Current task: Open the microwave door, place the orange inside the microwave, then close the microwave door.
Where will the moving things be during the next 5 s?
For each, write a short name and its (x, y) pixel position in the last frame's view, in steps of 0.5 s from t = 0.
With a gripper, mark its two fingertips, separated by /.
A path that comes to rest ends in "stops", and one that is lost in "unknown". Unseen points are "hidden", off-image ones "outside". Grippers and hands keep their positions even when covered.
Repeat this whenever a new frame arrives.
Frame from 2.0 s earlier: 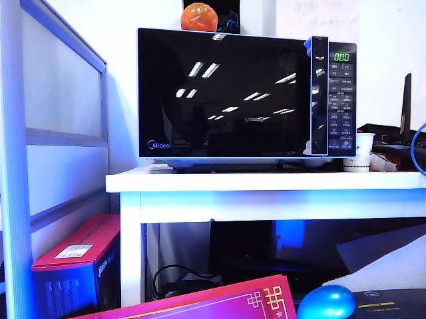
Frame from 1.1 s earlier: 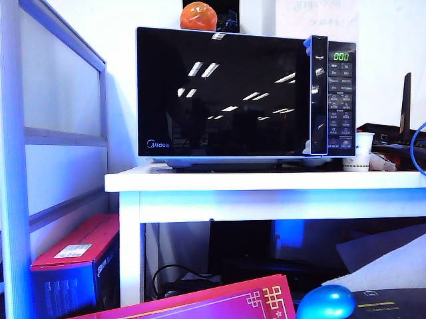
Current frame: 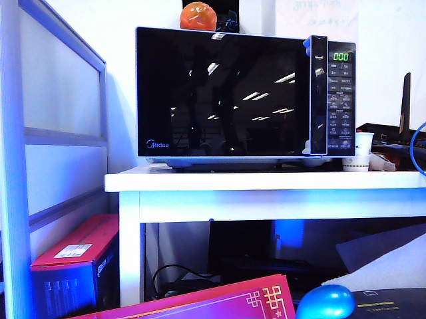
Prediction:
orange: (199, 19) (199, 19) (199, 19) (199, 19) (200, 19) (202, 19) (207, 19) (211, 19) (231, 21) (292, 34) (364, 93)
robot's left gripper: outside outside outside outside (181, 11)/(212, 3) (184, 11)/(214, 4) (192, 22)/(221, 15) (195, 22)/(225, 14) (204, 19)/(234, 10) (208, 17)/(230, 11) (208, 17)/(230, 11)

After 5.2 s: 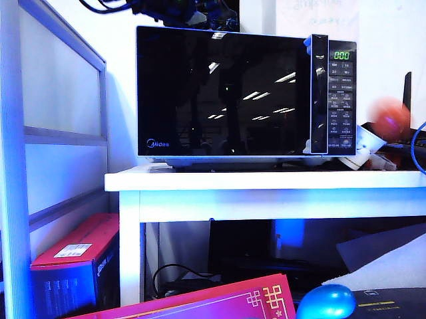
orange: (390, 119) (397, 128) (397, 128) (397, 128) (397, 128) (397, 128) (397, 128) (397, 128) (399, 129) (402, 131) (402, 132)
robot's left gripper: (207, 15)/(229, 8) outside outside outside outside outside outside outside outside outside outside
robot's right gripper: outside outside outside (409, 32)/outside (388, 70)/(425, 66) (381, 88)/(416, 82) (377, 106)/(411, 99) (379, 109)/(414, 100) (377, 120)/(411, 111) (381, 129)/(415, 120) (381, 128)/(410, 120)

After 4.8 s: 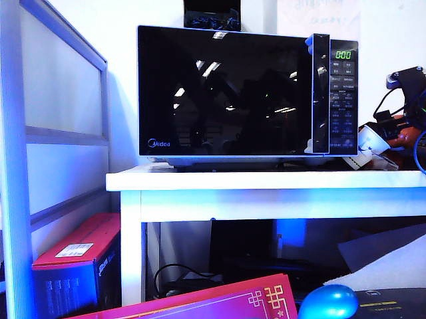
orange: (403, 132) (401, 132) (400, 115) (406, 58) (409, 15) hidden hidden hidden hidden hidden hidden
robot's right gripper: (380, 129)/(414, 120) (382, 128)/(409, 121) (382, 110)/(410, 103) (388, 54)/(417, 46) outside outside outside outside outside outside outside

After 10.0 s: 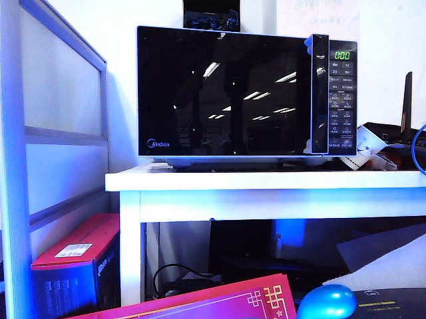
robot's right gripper: outside outside outside outside outside outside outside/(343, 10) (302, 34)/(337, 42) (299, 59)/(334, 63) (303, 64)/(327, 66) (304, 66)/(328, 68)

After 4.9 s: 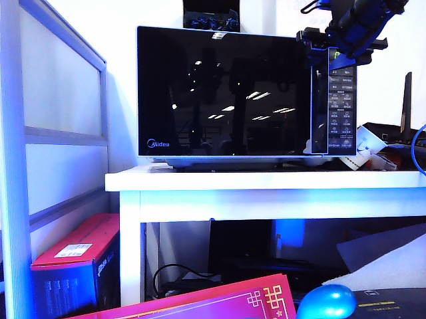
robot's right gripper: (304, 65)/(328, 67) (304, 69)/(328, 72) (305, 57)/(325, 59) (306, 58)/(323, 60) (308, 51)/(326, 54) (299, 32)/(332, 41) (329, 11)/(360, 11) (355, 39)/(364, 37) (330, 59)/(339, 58) (322, 48)/(330, 48) (326, 6)/(331, 7)

